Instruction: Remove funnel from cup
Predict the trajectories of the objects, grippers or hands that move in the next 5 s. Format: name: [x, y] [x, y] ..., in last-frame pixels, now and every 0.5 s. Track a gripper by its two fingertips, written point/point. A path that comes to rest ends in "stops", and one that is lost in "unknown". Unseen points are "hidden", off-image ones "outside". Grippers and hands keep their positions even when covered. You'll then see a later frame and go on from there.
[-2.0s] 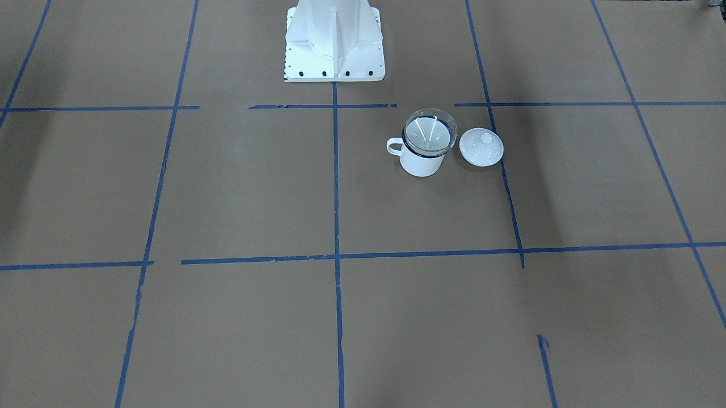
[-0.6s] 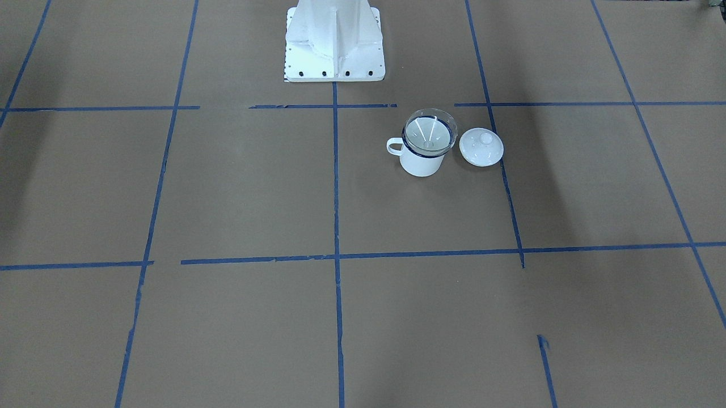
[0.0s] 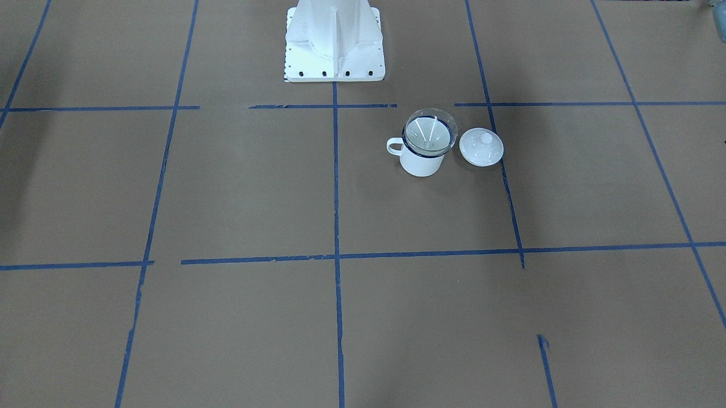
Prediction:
clear plastic funnel: [429, 136] [429, 136] [429, 136] [429, 136] [429, 136] [429, 136] [429, 136] [429, 135] [437, 167] [448, 210] [456, 250]
robot's left gripper: outside [667, 147]/[642, 161] [539, 152]/[520, 180] [461, 136]/[441, 166] [438, 134]/[420, 161] [432, 140]/[418, 161] [426, 141]/[416, 155] [419, 146]/[418, 147] [418, 136]/[417, 137] [437, 184]/[436, 185] [450, 283]/[449, 284]

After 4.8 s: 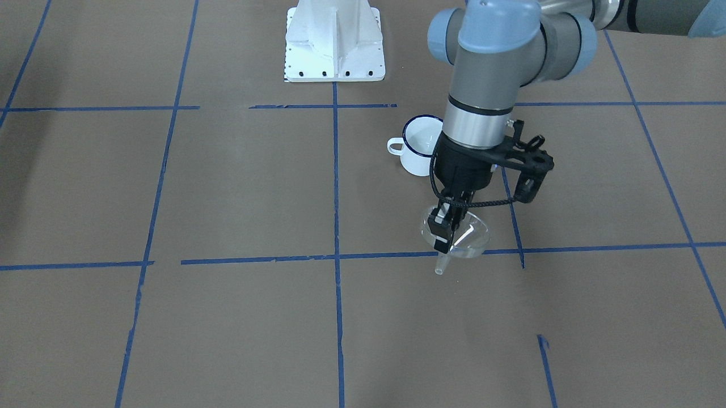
clear plastic funnel: [455, 235] [456, 271] [455, 289] stops
robot's left gripper: [443, 249]/[442, 250] [453, 298]/[453, 299] [458, 307]/[458, 308] [454, 300]/[454, 301] [452, 287]/[450, 294] [477, 222]/[458, 244] [512, 168]/[490, 191] [497, 140]/[474, 162] [495, 124]/[472, 145] [494, 132]/[474, 151] [492, 138]/[477, 152]

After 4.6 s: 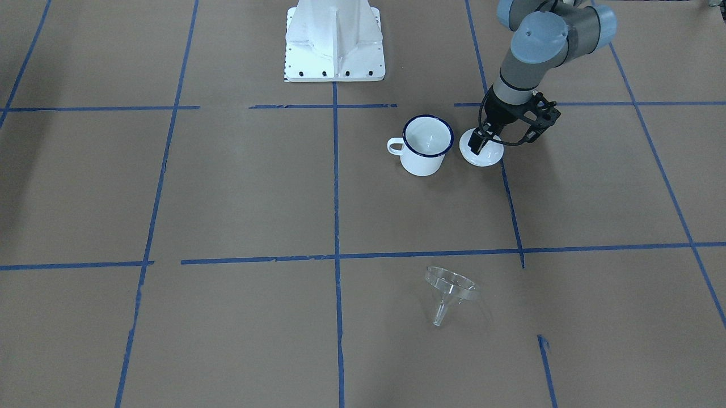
white round lid: [481, 147] [479, 147] [477, 146] [471, 144] [459, 137] [446, 130] [434, 130] [430, 133] stops
robot's left gripper: [494, 134]/[474, 152] [491, 139]/[478, 151] [488, 138]/[477, 148] [487, 130]/[479, 138] [484, 111]/[476, 120] [454, 117]/[445, 127] [442, 116]/[433, 126] [438, 120]/[429, 130] [437, 123]/[428, 133] [436, 126]/[427, 136] [448, 115]/[423, 139]

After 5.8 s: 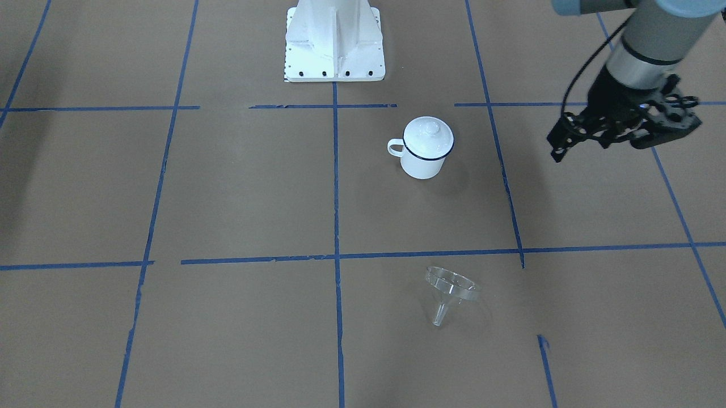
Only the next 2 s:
robot's left gripper: [597, 147]/[554, 159] outside/[723, 165] outside outside outside

